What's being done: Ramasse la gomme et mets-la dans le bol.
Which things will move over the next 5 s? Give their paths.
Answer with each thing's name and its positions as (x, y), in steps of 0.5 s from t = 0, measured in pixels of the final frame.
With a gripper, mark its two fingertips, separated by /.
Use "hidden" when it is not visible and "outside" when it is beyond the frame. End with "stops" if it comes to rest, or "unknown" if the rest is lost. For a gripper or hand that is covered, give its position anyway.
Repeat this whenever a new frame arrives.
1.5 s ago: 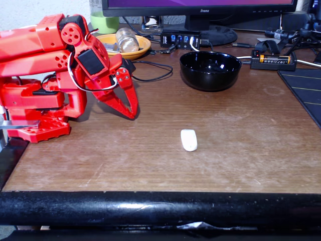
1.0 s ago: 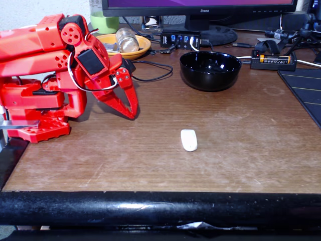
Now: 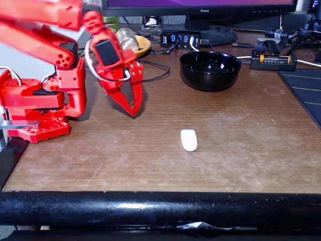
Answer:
white eraser: (189, 140) (189, 140) (189, 140) (189, 138) (188, 135) (190, 136) (187, 137) (187, 138) (187, 138) (176, 140) (173, 135)
red robot gripper: (133, 115)/(136, 113) (139, 117)/(157, 114) (144, 119)/(178, 115) (153, 125)/(191, 122) (164, 133)/(202, 131) (165, 134)/(203, 133) (165, 137)/(202, 138) (168, 140)/(203, 140) (166, 140)/(200, 139) (164, 137)/(184, 134) (161, 133)/(180, 129)

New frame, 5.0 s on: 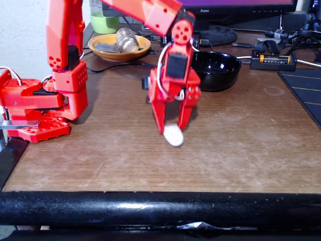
white eraser: (173, 135) (183, 91) (193, 48) (202, 38) (209, 50) (208, 63) hidden hidden hidden hidden hidden
red robot gripper: (161, 133)/(180, 129) (171, 92)/(187, 86) (181, 52)/(193, 44) (191, 42)/(202, 33) (200, 49)/(210, 39) (203, 47)/(217, 33) (204, 53)/(212, 45) (207, 48)/(210, 45) (211, 43)/(214, 41) (199, 43)/(202, 41) (176, 49)/(179, 46)

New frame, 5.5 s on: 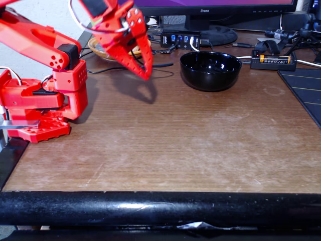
red robot gripper: (145, 79)/(148, 77) (141, 102)/(143, 98) (136, 113)/(139, 110) (137, 118)/(139, 115) (135, 120)/(137, 117) stops

